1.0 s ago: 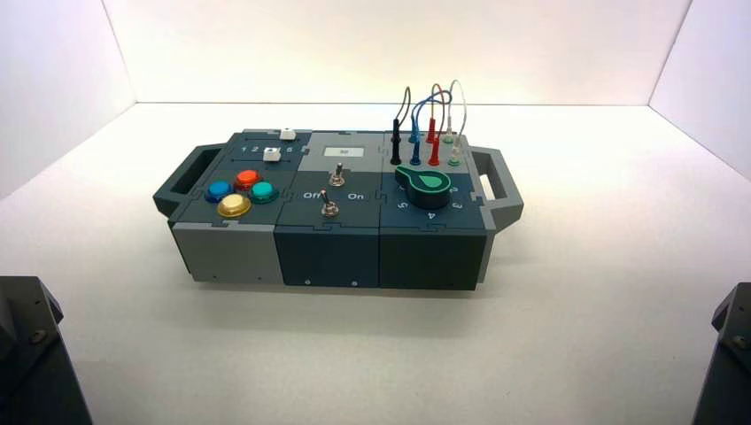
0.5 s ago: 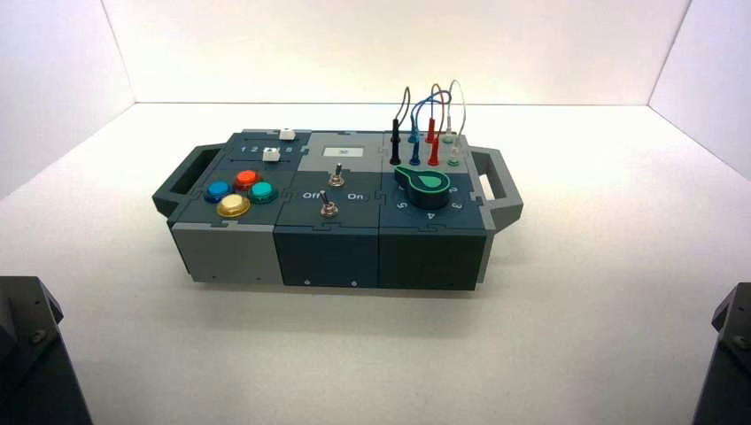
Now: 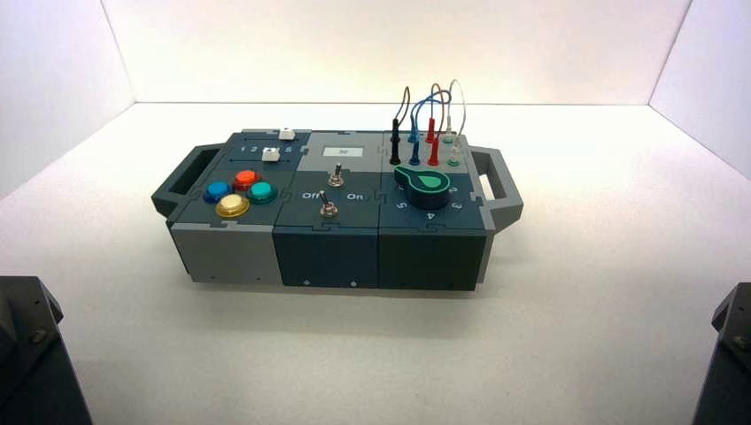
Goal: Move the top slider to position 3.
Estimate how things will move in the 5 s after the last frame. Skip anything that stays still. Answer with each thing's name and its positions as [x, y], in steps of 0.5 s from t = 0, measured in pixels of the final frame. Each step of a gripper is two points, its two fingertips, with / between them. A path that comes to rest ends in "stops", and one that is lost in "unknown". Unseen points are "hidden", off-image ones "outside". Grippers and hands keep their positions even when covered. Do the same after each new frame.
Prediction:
robot's left gripper: outside [160, 12]/[160, 12] [226, 73]/[226, 73] [268, 96]/[268, 96] [291, 112]/[291, 112] [299, 127]/[299, 127] [298, 134]/[298, 134] [300, 134]/[300, 134] [298, 134]/[298, 134] [294, 132]/[294, 132] [291, 132]/[291, 132]

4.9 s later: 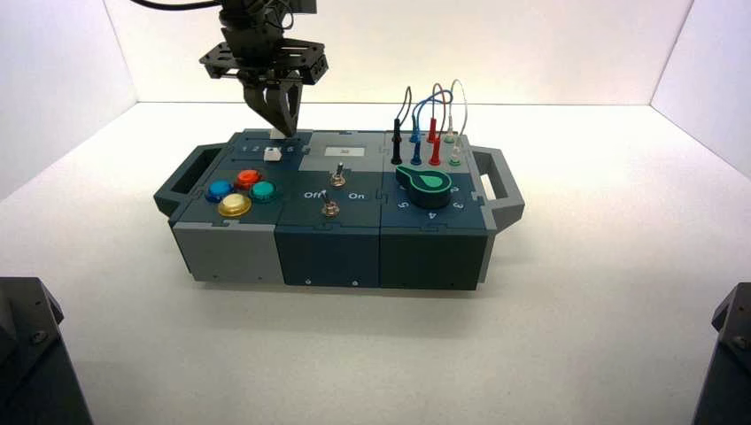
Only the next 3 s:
robot's left gripper: [292, 132]/[292, 132] [290, 132]/[290, 132] [290, 132]/[290, 132] [287, 132]/[287, 132] [287, 132]/[287, 132] [288, 132]/[288, 132] [307, 112]/[307, 112]

